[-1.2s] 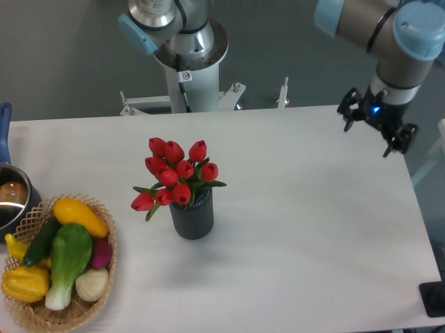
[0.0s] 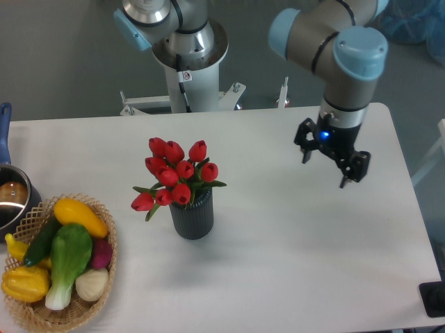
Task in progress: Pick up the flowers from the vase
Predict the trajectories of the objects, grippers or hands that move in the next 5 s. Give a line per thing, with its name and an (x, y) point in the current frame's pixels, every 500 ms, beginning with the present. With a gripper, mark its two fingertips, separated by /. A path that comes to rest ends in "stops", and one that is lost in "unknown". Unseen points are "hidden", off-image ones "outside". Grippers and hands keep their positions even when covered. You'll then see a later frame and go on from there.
red tulip bouquet: (179, 180) (179, 180) (179, 180) (179, 180) (179, 180) (179, 180) (178, 180) (176, 178) (177, 179) (183, 175) (193, 167)
gripper: (342, 183)/(307, 161) (303, 176)/(271, 153) (256, 172)/(225, 147) (233, 186)/(203, 158) (224, 200)/(195, 170) (220, 200)/(191, 169) (203, 190)/(174, 159) (189, 185)/(178, 173) (187, 179)/(183, 175) (193, 175)/(188, 171) (196, 170)/(191, 166)

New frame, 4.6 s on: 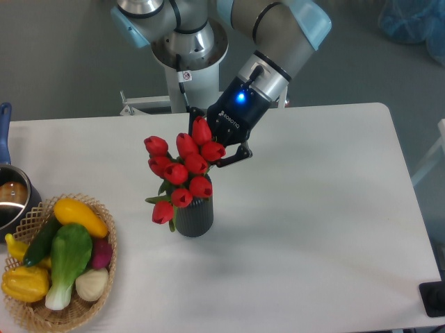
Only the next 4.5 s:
red tulip bouquet: (184, 173) (195, 165) (207, 156) (217, 147) (231, 134) (254, 119) (296, 116) (323, 153) (337, 187) (341, 206)
gripper: (194, 174)/(189, 169) (199, 167)/(194, 163) (211, 159)/(205, 154) (216, 150)/(210, 146) (226, 139)/(219, 134) (248, 125)/(241, 119) (293, 120)/(284, 116) (339, 157)/(327, 153) (351, 179)/(338, 175) (353, 201)/(343, 197)

